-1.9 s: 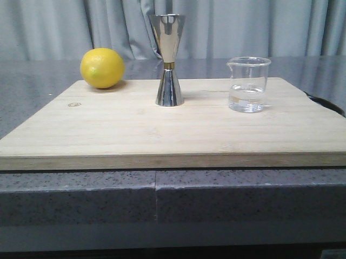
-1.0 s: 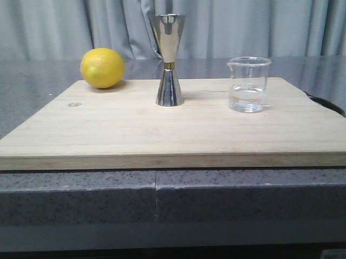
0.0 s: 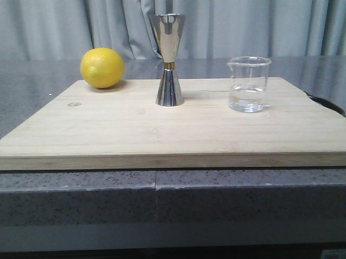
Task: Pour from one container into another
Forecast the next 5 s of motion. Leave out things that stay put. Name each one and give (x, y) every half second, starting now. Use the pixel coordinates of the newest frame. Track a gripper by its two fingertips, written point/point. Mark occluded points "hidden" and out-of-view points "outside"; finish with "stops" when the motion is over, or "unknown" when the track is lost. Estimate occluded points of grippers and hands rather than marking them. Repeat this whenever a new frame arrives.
robot's left gripper: outside outside outside outside outside outside (3, 17)/(22, 11) (80, 53)/(89, 50) (132, 52)/(142, 55) (176, 65)/(188, 69) (187, 66)/(197, 70)

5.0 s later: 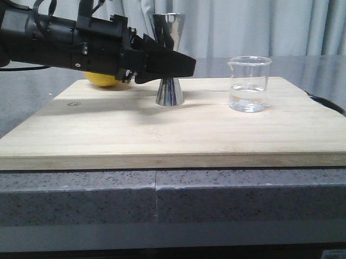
steel double-cone jigger: (169, 59) (171, 57) (172, 55) (169, 30) (164, 17) (160, 21) (156, 15) stops
robot's left gripper: (187, 66)/(197, 70) (194, 52)/(200, 54) (195, 50)/(201, 52) (195, 14)/(201, 13) outside outside outside stops
robot's right gripper: outside outside outside outside outside outside outside outside (260, 37)/(299, 32) (230, 67)/(275, 59) (215, 75)/(258, 68)

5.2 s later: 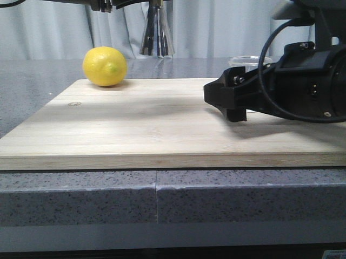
small glass beaker: (249, 84) (249, 84) (255, 66) hidden hidden hidden hidden hidden hidden hidden hidden
robot's right gripper: (211, 83)/(253, 76) (217, 84)/(246, 80) (228, 64)/(253, 62) outside outside outside outside outside outside outside outside

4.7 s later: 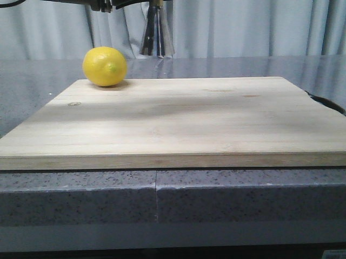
small glass beaker: hidden hidden hidden hidden hidden hidden hidden hidden (291, 32) (282, 40) (272, 48)
robot's right gripper: outside outside outside outside outside outside outside outside (267, 41)/(289, 36) (258, 61)/(276, 58) (249, 58)/(267, 55)

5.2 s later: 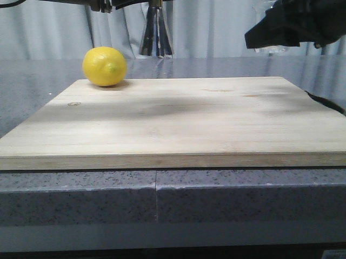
steel double-cone jigger: (156, 15) (156, 15) (156, 15) (156, 15) (156, 15) (156, 15) (156, 15) (156, 16) (158, 29) (159, 41) (160, 53)
small glass beaker: (271, 28) (273, 53) (270, 71) stops
robot's left gripper: outside outside outside outside outside outside outside outside (184, 16)/(190, 16) (186, 48)/(191, 50) (184, 49)/(190, 52)
robot's right gripper: (247, 35)/(265, 33) (251, 60)/(270, 56) (249, 75)/(268, 70) (254, 64)/(284, 59) (322, 16)/outside outside outside outside stops

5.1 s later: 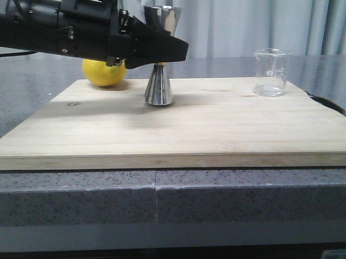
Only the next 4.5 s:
robot's left gripper: (184, 50)/(189, 53) (184, 34)/(190, 37) (183, 51)/(189, 54) (183, 51)/(189, 54) (183, 49)/(189, 53) (180, 48)/(192, 54) (174, 52)/(189, 58) (145, 43)/(160, 53) outside outside

